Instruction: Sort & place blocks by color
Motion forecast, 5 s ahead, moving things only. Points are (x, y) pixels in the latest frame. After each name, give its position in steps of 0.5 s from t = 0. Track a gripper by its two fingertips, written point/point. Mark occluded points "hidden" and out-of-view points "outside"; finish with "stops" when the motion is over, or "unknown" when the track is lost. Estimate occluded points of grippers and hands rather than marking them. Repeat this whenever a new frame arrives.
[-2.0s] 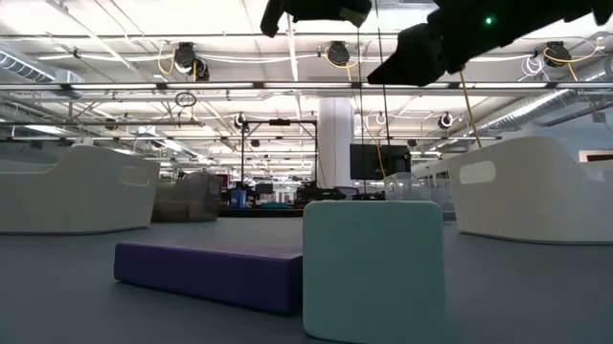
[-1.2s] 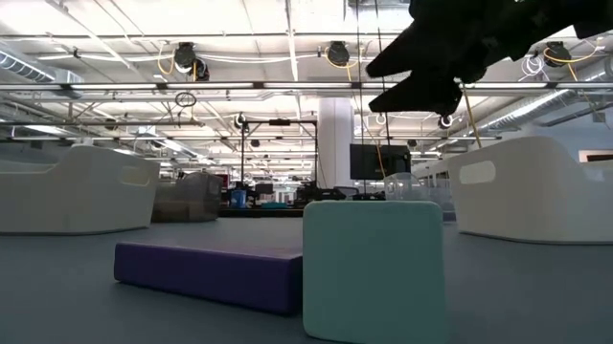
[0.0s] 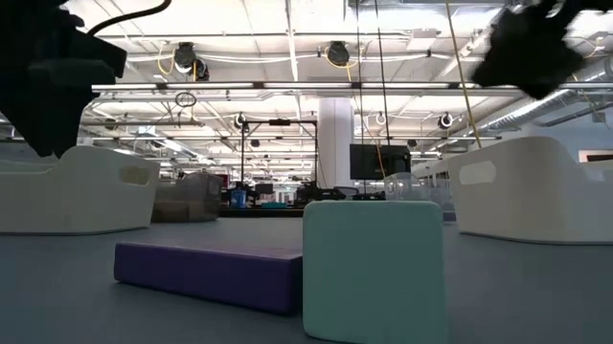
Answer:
robot's left gripper: (46, 156)/(66, 162) (51, 156)/(76, 155) (41, 154)/(62, 150) (28, 152)/(47, 146) (54, 146)/(78, 143) (137, 93)/(159, 83) outside outside outside outside outside
robot's right gripper: outside/(473, 71) outside outside outside outside (455, 19)/(444, 41) outside outside outside outside outside

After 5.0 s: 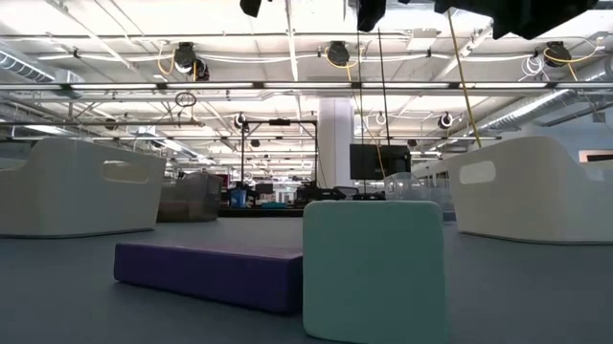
teal block: (374, 272) (374, 272) (374, 272) (374, 272) (374, 272) (374, 272) (381, 269) (387, 266) (393, 240) (393, 145) hidden
yellow-green block: hidden hidden hidden (196, 48) (89, 110) hidden hidden hidden hidden hidden hidden
robot's left gripper: outside outside outside (187, 90)/(198, 82) (83, 136)/(100, 134) (59, 150)/(91, 150) (153, 59)/(174, 28) outside outside outside outside
robot's right gripper: outside outside/(348, 7) (388, 16)/(373, 58) (368, 10)/(351, 53) (313, 91)/(308, 113) (359, 59)/(340, 110) outside/(350, 66) (343, 172)/(310, 192) (364, 257)/(351, 254) (366, 56)/(346, 92) outside

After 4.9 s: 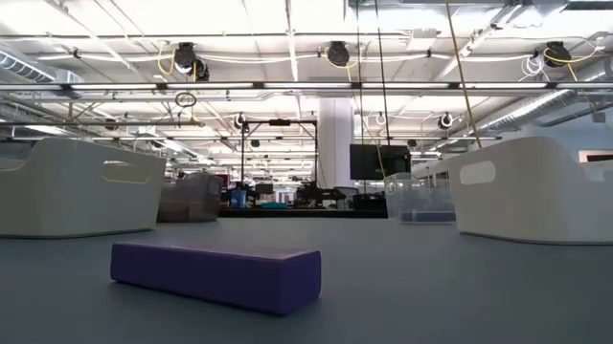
teal block: hidden (366, 46) (364, 53) (376, 62) (460, 114) (578, 151) hidden hidden hidden hidden hidden
long purple block: (216, 277) (216, 277) (216, 277) (216, 277) (216, 277) (216, 277) (216, 277) (216, 277) (216, 277) (218, 266) (278, 111)
robot's left gripper: outside (242, 13)/outside (261, 50)/(281, 30) (261, 52)/(282, 33) (260, 54)/(280, 36) (250, 91)/(265, 71) (245, 57)/(228, 11) (218, 89)/(172, 27) (216, 210)/(123, 187) (203, 275)/(160, 285) (293, 120)/(296, 106)
robot's right gripper: outside (363, 71)/(363, 70) (351, 58)/(352, 56) (352, 66)/(354, 65) (439, 103)/(439, 113) (568, 157)/(565, 166) (565, 79)/(548, 144) outside/(437, 79) (464, 30)/(425, 117) outside/(432, 99) outside/(432, 99)

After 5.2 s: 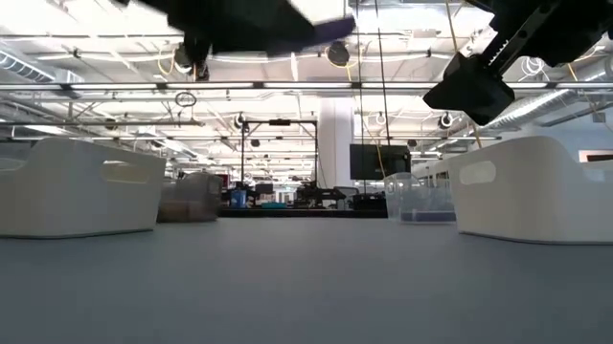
long purple block: (308, 35) (308, 28) (308, 21) (307, 20) (308, 28) (312, 34) (313, 42) (307, 50) (313, 57) (323, 49) (342, 54)
robot's left gripper: (301, 47)/(309, 35) outside outside (299, 25)/(308, 20) (304, 31)/(312, 27) (308, 37)/(316, 34) (307, 43)/(315, 41) (301, 51)/(308, 51) (307, 59)/(314, 58) (304, 64)/(316, 62) (284, 73)/(306, 65)
robot's right gripper: outside/(430, 97) (424, 31)/(397, 93) (367, 0)/(365, 63) outside/(336, 46) outside/(332, 49) (325, 19)/(328, 40) (327, 30)/(327, 31) (320, 36)/(323, 60) (315, 50)/(318, 72) (312, 58)/(313, 64) (334, 30)/(335, 34)

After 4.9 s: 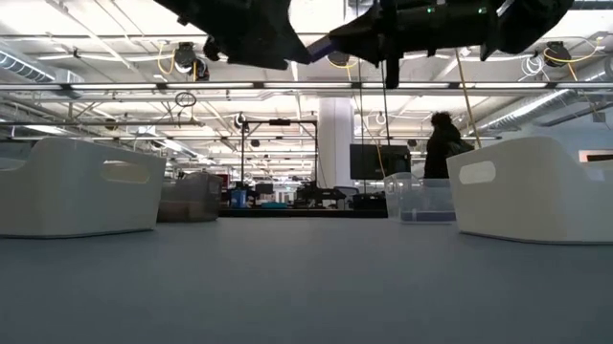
long purple block: (330, 43) (386, 98) (443, 153) (439, 173) (435, 193) (433, 204) stops
robot's left gripper: (288, 66)/(310, 60) (261, 103)/(279, 98) (189, 125)/(204, 122) (97, 142)/(109, 140) (131, 140)/(133, 140) (143, 65)/(143, 65) (133, 42)/(133, 42) (150, 44)/(150, 43) (134, 53)/(134, 53) (120, 50)/(120, 49) (113, 50)/(113, 49)
robot's right gripper: (329, 37)/(330, 42) (387, 102)/(389, 104) (442, 147)/(447, 147) (437, 146)/(450, 146) (415, 103)/(418, 106) (417, 110)/(421, 117) (421, 105)/(422, 111) (428, 90)/(441, 95) (430, 98)/(442, 109) (434, 114)/(446, 124) (436, 130)/(449, 139)

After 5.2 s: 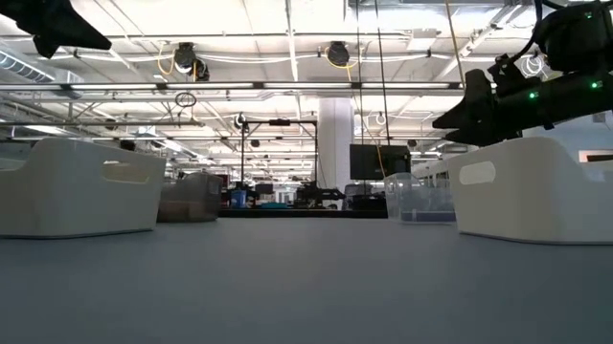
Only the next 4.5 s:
robot's left gripper: (115, 46)/(115, 46) (115, 45)/(115, 44) (131, 55)/(131, 55) (136, 55)/(136, 54) (141, 86)/(141, 85) (141, 86)/(141, 85) (154, 86)/(154, 85) (151, 104)/(151, 103) (126, 113)/(126, 113) (111, 115)/(112, 115)
robot's right gripper: (436, 129)/(449, 140) (436, 129)/(449, 140) (437, 129)/(449, 140) (437, 129)/(449, 140) (437, 129)/(449, 140) (437, 125)/(449, 137) (446, 90)/(456, 107) (466, 85)/(479, 101) (504, 90)/(522, 102) (531, 84)/(552, 95)

